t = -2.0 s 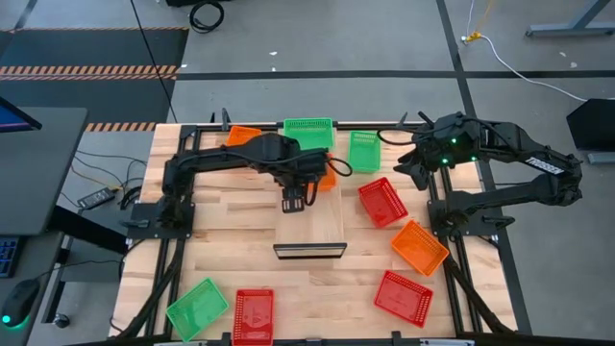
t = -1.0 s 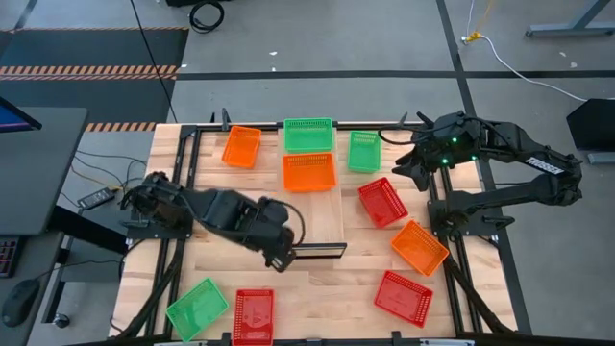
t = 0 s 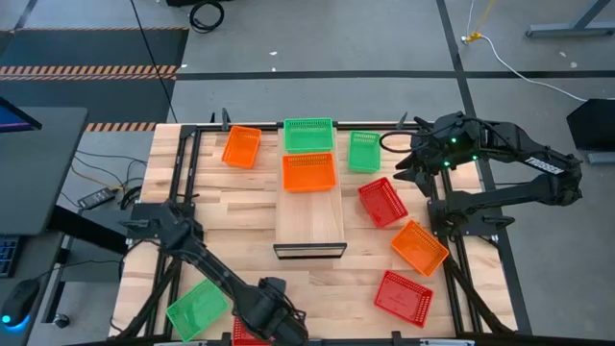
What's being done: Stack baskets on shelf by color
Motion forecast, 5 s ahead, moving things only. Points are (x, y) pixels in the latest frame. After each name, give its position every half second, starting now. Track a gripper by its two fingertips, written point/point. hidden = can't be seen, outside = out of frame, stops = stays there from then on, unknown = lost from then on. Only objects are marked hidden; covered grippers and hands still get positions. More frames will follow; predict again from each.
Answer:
red plastic basket: (253, 317) (253, 317) (253, 317) (255, 316) (243, 310) (236, 289) (255, 247) (276, 216) (294, 209) (309, 205) (308, 212)
robot's left gripper: (264, 313)/(280, 318) (268, 314)/(283, 317) (266, 317)/(278, 319) (274, 318)/(275, 318) (271, 321)/(272, 321) (252, 300)/(252, 300) (272, 264)/(272, 264) (277, 229)/(277, 229) (302, 216)/(302, 216) (312, 226)/(312, 226) (307, 231)/(307, 232)
robot's right gripper: (393, 178)/(394, 169) (396, 184)/(397, 176) (396, 184)/(397, 176) (397, 185)/(397, 176) (396, 185)/(396, 176) (390, 179)/(390, 170) (388, 175)/(387, 166) (386, 155)/(390, 148) stops

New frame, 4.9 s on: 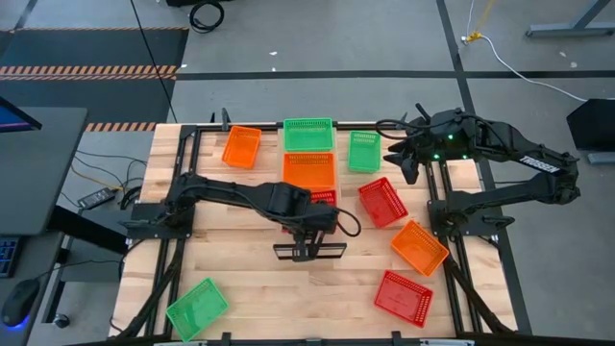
robot's left gripper: (310, 232)/(310, 232) (308, 231)/(308, 234) (306, 234)/(307, 240) (311, 230)/(313, 236) (310, 223)/(312, 230) (305, 200)/(307, 206) (282, 163)/(285, 168) (302, 175)/(304, 180) (309, 183)/(309, 184) (314, 182)/(314, 183) (329, 193)/(329, 193)
robot's right gripper: (383, 158)/(387, 150) (383, 158)/(387, 150) (383, 158)/(387, 150) (383, 158)/(387, 150) (383, 158)/(387, 150) (383, 163)/(387, 155) (380, 168)/(384, 160) (388, 178)/(396, 169) (393, 181)/(403, 170) (396, 200)/(407, 191) (394, 203)/(406, 194)

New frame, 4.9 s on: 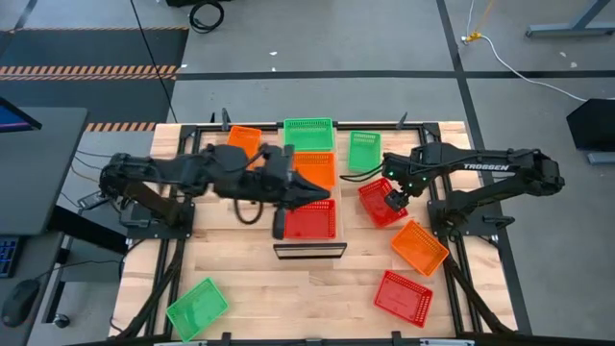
red plastic basket: (382, 202) (382, 202) (383, 204) (384, 207) (384, 199) (365, 192) (340, 186) (326, 195) (314, 208) (309, 213) (306, 215)
robot's left gripper: (329, 193)/(329, 194) (301, 178)/(301, 178) (290, 187)/(290, 188) (290, 189)/(290, 189) (290, 188)/(290, 190) (293, 189)/(293, 193) (288, 175)/(288, 182) (260, 163)/(260, 168) (258, 164)/(258, 169) (257, 170)/(258, 176) (257, 175)/(257, 179)
robot's right gripper: (395, 203)/(407, 194) (390, 193)/(402, 184) (387, 204)/(398, 197) (394, 204)/(396, 202) (395, 195)/(395, 195) (391, 172)/(391, 172) (349, 172)/(349, 171) (318, 192)/(318, 191) (314, 198)/(313, 198) (315, 197)/(314, 195) (313, 199)/(313, 192)

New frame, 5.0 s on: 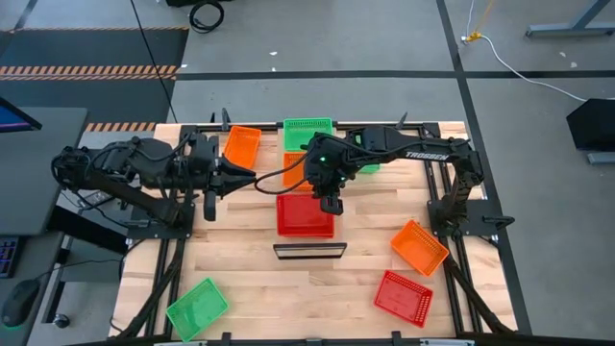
robot's left gripper: (257, 175)/(257, 179) (257, 175)/(257, 179) (257, 175)/(257, 179) (257, 175)/(257, 179) (256, 176)/(257, 180) (255, 182)/(255, 185) (255, 182)/(255, 185) (254, 175)/(255, 178) (245, 187)/(246, 190) (244, 184)/(245, 187) (230, 198)/(232, 200)
robot's right gripper: (313, 199)/(313, 192) (313, 196)/(313, 193) (312, 195)/(312, 195) (310, 201)/(310, 201) (317, 206)/(317, 205) (313, 206)/(313, 201) (328, 204)/(328, 197) (359, 190)/(361, 183) (368, 173)/(371, 167) (378, 157)/(378, 150) (373, 136)/(376, 132)

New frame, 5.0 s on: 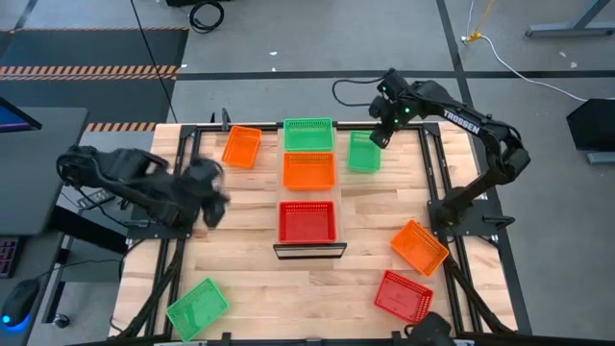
green plastic basket: (197, 309) (197, 309) (197, 309) (197, 309) (197, 309) (197, 309) (206, 288) (224, 231) (248, 149) (272, 106) (295, 107)
robot's left gripper: (230, 198)/(232, 200) (196, 250)/(203, 263) (192, 286)/(203, 299) (202, 334)/outside (196, 317)/(207, 329) (195, 322)/(204, 332) (217, 321)/(217, 322) (226, 252)/(226, 253) (252, 161)/(252, 161) (281, 124)/(281, 124) (304, 128)/(304, 128)
robot's right gripper: (373, 136)/(376, 132) (364, 132)/(367, 128) (356, 132)/(358, 129) (364, 119)/(366, 114) (367, 121)/(369, 117) (365, 125)/(366, 122) (362, 131)/(363, 128) (362, 132)/(363, 127) (362, 131)/(363, 127) (361, 122)/(363, 120) (361, 121)/(363, 119)

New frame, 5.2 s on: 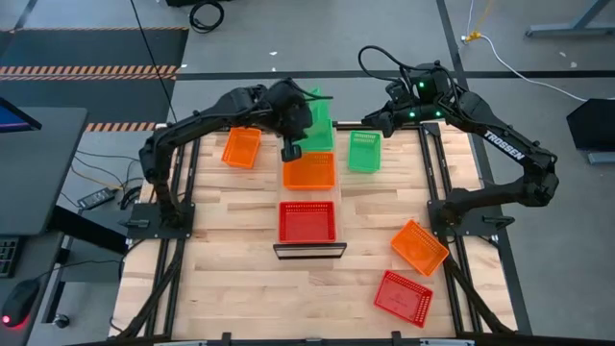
green plastic basket: (300, 113) (303, 121) (305, 123) (306, 119) (307, 120) (307, 126) (308, 132) stops
robot's left gripper: (306, 136)/(306, 136) (304, 144)/(304, 145) (303, 138)/(304, 142) (305, 138)/(305, 138) (306, 137)/(306, 140) (307, 135)/(307, 141) (292, 120)/(293, 123) (252, 124)/(260, 129) (249, 148)/(261, 153) (248, 142)/(260, 148) (248, 149)/(259, 154)
robot's right gripper: (361, 121)/(363, 119) (361, 121)/(363, 119) (361, 122)/(363, 119) (361, 123)/(363, 120) (361, 123)/(363, 120) (361, 123)/(363, 120) (368, 133)/(371, 129) stops

